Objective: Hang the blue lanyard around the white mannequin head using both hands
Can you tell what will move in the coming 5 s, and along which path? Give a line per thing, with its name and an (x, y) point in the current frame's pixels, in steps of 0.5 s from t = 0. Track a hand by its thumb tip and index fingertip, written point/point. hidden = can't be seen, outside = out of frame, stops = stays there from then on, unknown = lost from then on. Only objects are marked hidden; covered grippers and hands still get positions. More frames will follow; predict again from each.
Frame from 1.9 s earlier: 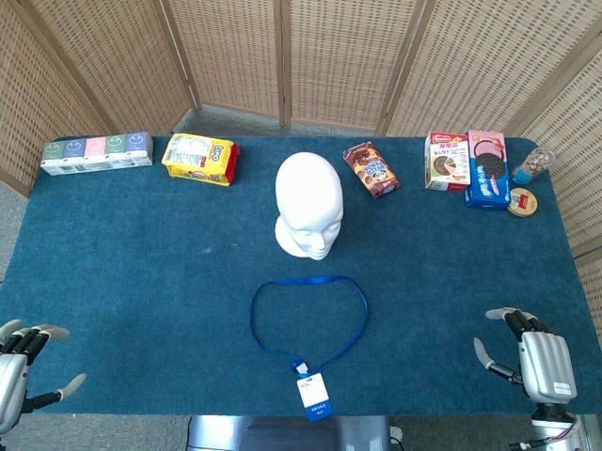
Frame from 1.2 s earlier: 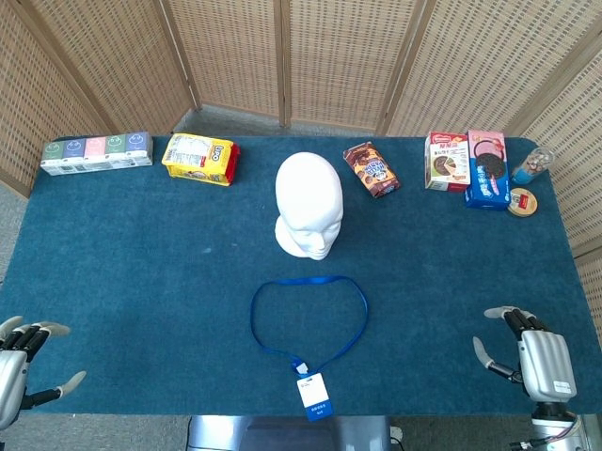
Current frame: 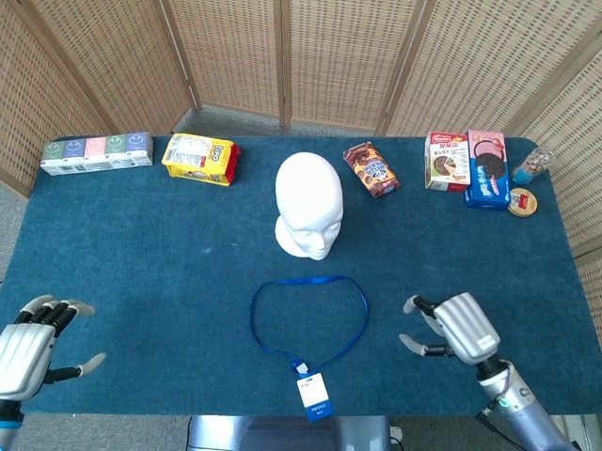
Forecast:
left robot hand: (104, 355)/(93, 312) (109, 345)/(99, 300) (113, 342)/(103, 298) (113, 342)/(103, 299) (115, 343)/(106, 299) (117, 344)/(109, 299) (118, 346)/(111, 300) (119, 347)/(112, 299) (122, 346)/(115, 298) stops
right robot hand: (400, 335)/(405, 311) (378, 327)/(383, 301) (367, 330)/(370, 305) (359, 322)/(358, 309) (355, 320)/(354, 310) (359, 320)/(355, 311) (363, 322)/(357, 313) (365, 322)/(360, 314) (367, 321)/(363, 315) stops

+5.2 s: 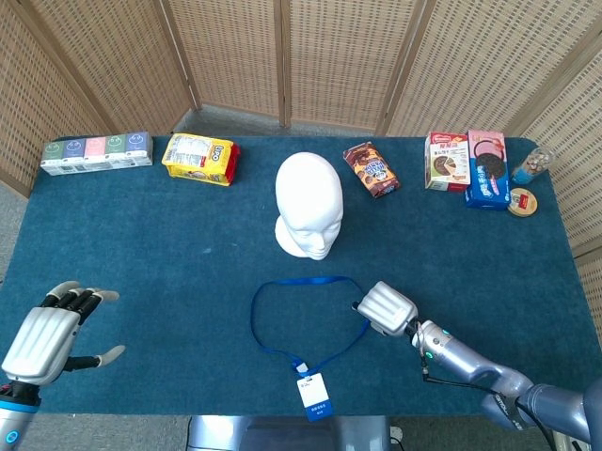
left robot hand: (124, 347)/(119, 297) (124, 347)/(118, 297) (122, 347)/(116, 297) (122, 347)/(116, 296) (123, 347)/(118, 295) (138, 343)/(137, 294) (174, 334)/(180, 297) (204, 332)/(214, 307) (218, 327)/(225, 312) (223, 324)/(231, 310) (234, 322)/(241, 312)

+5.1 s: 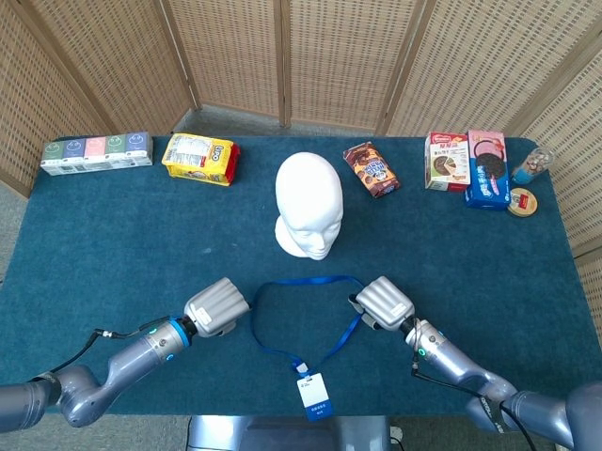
left robot hand: (236, 322)/(243, 312) (245, 323)/(252, 313) (254, 321)/(262, 312) (255, 323)/(262, 314) (255, 324)/(262, 316) (256, 324)/(263, 316) (258, 323)/(263, 316) (259, 322)/(264, 316) (261, 321)/(264, 316) (259, 320)/(263, 315) (256, 315)/(259, 310)
right robot hand: (362, 317)/(361, 313) (363, 315)/(362, 311) (364, 314)/(363, 310) (365, 313)/(364, 310) (365, 313)/(364, 309) (366, 312)/(365, 308) (368, 312)/(367, 307) (369, 311)/(368, 306) (369, 311)/(368, 306) (367, 310)/(366, 305) (368, 306)/(367, 302)

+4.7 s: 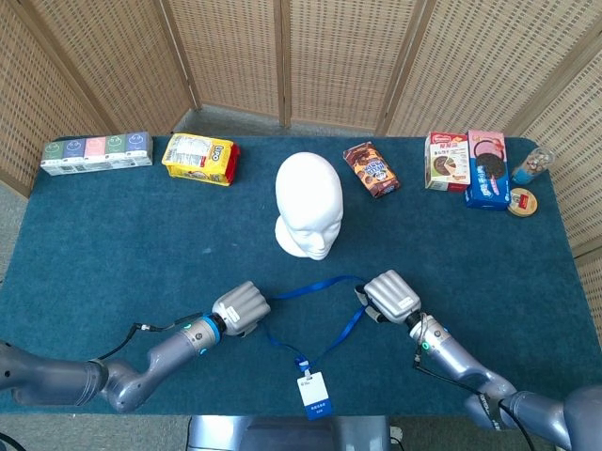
blue lanyard with badge: (313, 345) (310, 336) (307, 305) (299, 266) (293, 241) (290, 223) (285, 205) (286, 188) (284, 182) (292, 189) (301, 198)
left robot hand: (259, 319)/(262, 314) (255, 313)/(257, 307) (244, 289)/(245, 282) (222, 254)/(216, 248) (214, 228)/(205, 223) (225, 208)/(214, 205) (228, 183)/(218, 180) (230, 167)/(220, 164) (233, 159)/(223, 158) (243, 175)/(232, 174) (252, 191)/(241, 189)
right robot hand: (366, 309)/(365, 304) (369, 304)/(368, 300) (378, 292)/(377, 285) (391, 265)/(392, 257) (389, 235)/(390, 226) (375, 210)/(376, 201) (364, 184)/(365, 176) (355, 164)/(357, 155) (353, 155)/(354, 147) (365, 163)/(366, 154) (375, 171)/(375, 163)

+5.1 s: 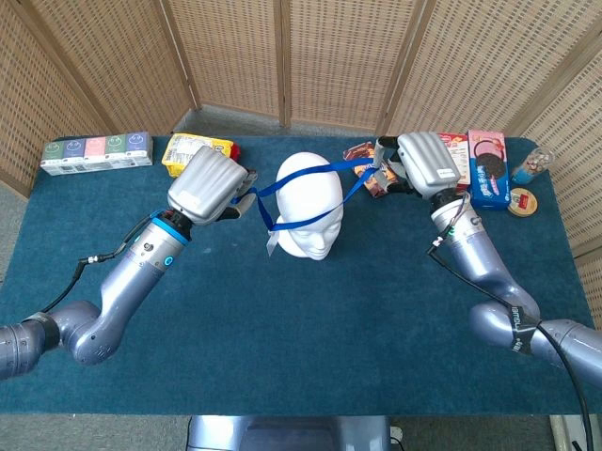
blue lanyard with badge: (303, 200) (307, 206) (300, 199) (294, 196) (293, 196) (297, 199) (300, 201) (294, 232) (287, 239) stops
left robot hand: (254, 195)/(243, 193) (258, 203)/(246, 200) (250, 195)/(239, 193) (243, 192)/(232, 191) (240, 195)/(229, 193) (247, 198)/(236, 195) (251, 203)/(241, 197) (246, 210)/(237, 198) (243, 214)/(223, 198) (215, 225)/(191, 211) (161, 259)/(140, 249)
right robot hand: (376, 173)/(376, 165) (380, 178)/(381, 170) (370, 170)/(371, 163) (358, 166)/(360, 159) (357, 166)/(358, 159) (363, 172)/(365, 164) (365, 176)/(366, 168) (368, 177)/(371, 171) (378, 173)/(383, 167) (406, 184)/(413, 180) (438, 224)/(445, 220)

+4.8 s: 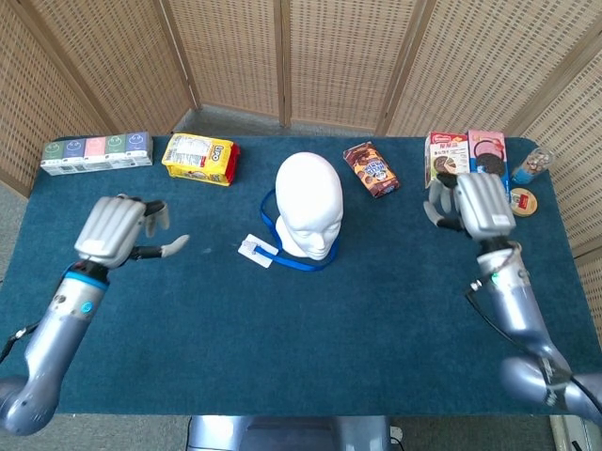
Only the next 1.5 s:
left robot hand: (188, 237)/(166, 226) (121, 292)/(102, 282) (91, 336)/(72, 328) (85, 345)/(68, 340)
right robot hand: (425, 203)/(432, 199) (457, 255)/(464, 252) (481, 294)/(487, 293) (491, 308)/(497, 309)

